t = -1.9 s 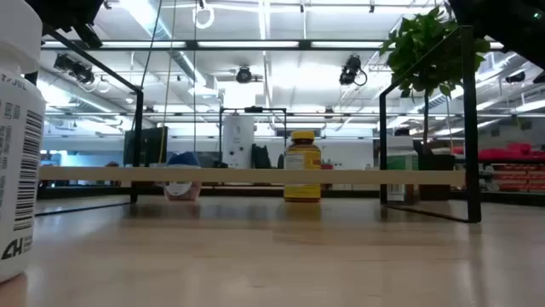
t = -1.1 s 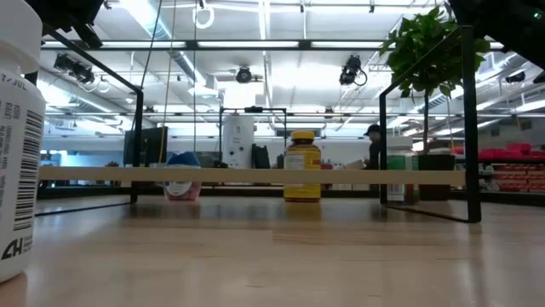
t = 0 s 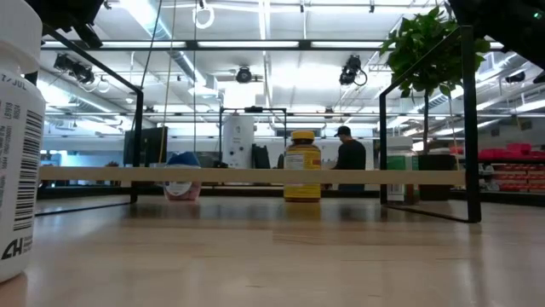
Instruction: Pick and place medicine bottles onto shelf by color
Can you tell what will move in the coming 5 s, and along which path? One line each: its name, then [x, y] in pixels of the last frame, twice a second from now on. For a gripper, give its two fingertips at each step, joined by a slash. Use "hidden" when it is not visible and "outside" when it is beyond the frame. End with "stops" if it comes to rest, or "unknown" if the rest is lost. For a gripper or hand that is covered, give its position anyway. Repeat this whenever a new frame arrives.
robot's right gripper: outside outside outside outside outside [390, 13]/[390, 15] outside outside [377, 47]/[380, 57] [422, 95]/[408, 100] [411, 127]/[400, 129]

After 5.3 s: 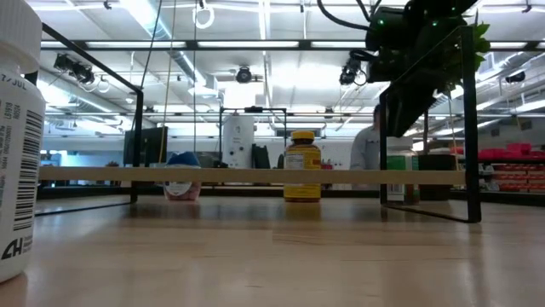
green-label bottle with white cap: [400, 171] [398, 166] [396, 162] [383, 134] [356, 90] [341, 93] [341, 114] [343, 130] stops
robot's right gripper: [399, 133]/[392, 134] [405, 147]/[400, 147] [400, 146]/[397, 146] [388, 113]/[391, 113] [352, 37]/[357, 47] [334, 62]/[340, 71] [343, 98]/[350, 103] [339, 107]/[349, 113] [335, 76]/[351, 92] [319, 40]/[338, 64] [308, 46]/[328, 67]

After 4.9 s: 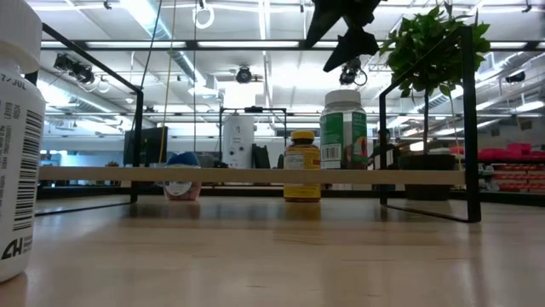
yellow-label bottle with yellow cap: [302, 166] [302, 166] [302, 166] [302, 166] [302, 166] [301, 166] [282, 164] [274, 164] stops
robot's right gripper: [308, 46]/[328, 67] [305, 61]/[326, 76] [302, 103]/[323, 112] [299, 126]/[319, 129] [297, 131]/[316, 133] [299, 130]/[311, 132] [284, 57]/[289, 61] [274, 73]/[285, 81] [271, 115]/[289, 122] [266, 123]/[285, 130] [264, 133]/[284, 138]

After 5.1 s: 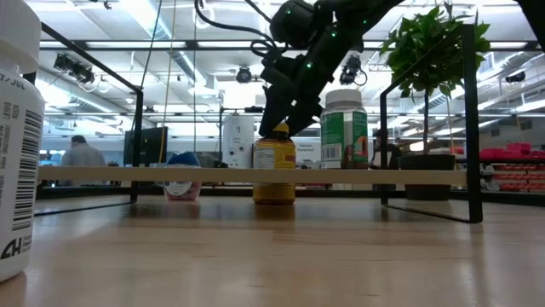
yellow-label bottle with yellow cap: [274, 164] [277, 164] [260, 78] [290, 52] [318, 70] [346, 87] [374, 105] stops
robot's left gripper: outside outside outside outside outside outside outside outside [174, 41]/[174, 27] [181, 102]/[171, 100] [201, 107]/[194, 107]
robot's right gripper: [264, 133]/[283, 138] [269, 131]/[281, 134] [255, 42]/[269, 56] [276, 10]/[298, 31] [339, 55]/[369, 66] [347, 68]/[380, 76] [335, 23]/[375, 40] outside outside outside outside

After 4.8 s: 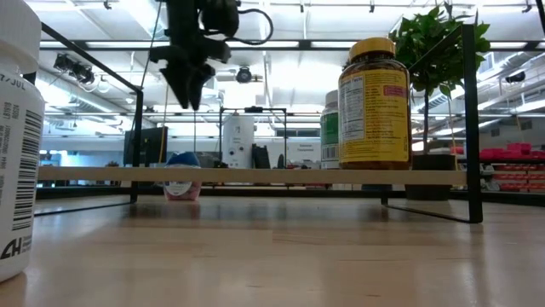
clear bottle with blue lid: [182, 177] [182, 177] [182, 177] [182, 177] [182, 177] [182, 177] [182, 177] [181, 177] [209, 142] [248, 85] [260, 103]
robot's left gripper: [199, 107]/[189, 107] [193, 116]/[187, 114] [192, 134]/[184, 131] [191, 136]/[179, 134] [192, 149]/[181, 147] [194, 161]/[182, 159] [193, 166]/[183, 165] [192, 166]/[184, 165] [208, 134]/[203, 132] [256, 65]/[252, 53] [266, 91]/[262, 82]

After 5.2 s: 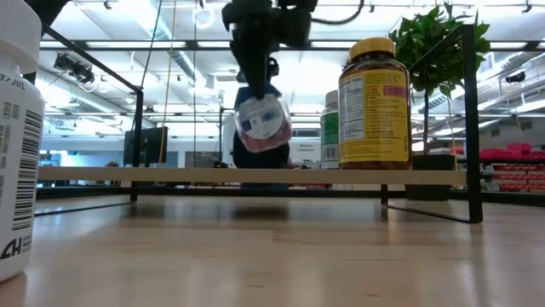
clear bottle with blue lid: [262, 118] [268, 126] [264, 139] stops
robot's left gripper: [266, 108]/[262, 100] [272, 116]/[268, 108] [279, 116]/[276, 108] [277, 67]/[276, 52] outside outside outside outside [75, 66]/outside [63, 125]/outside [43, 155]/outside

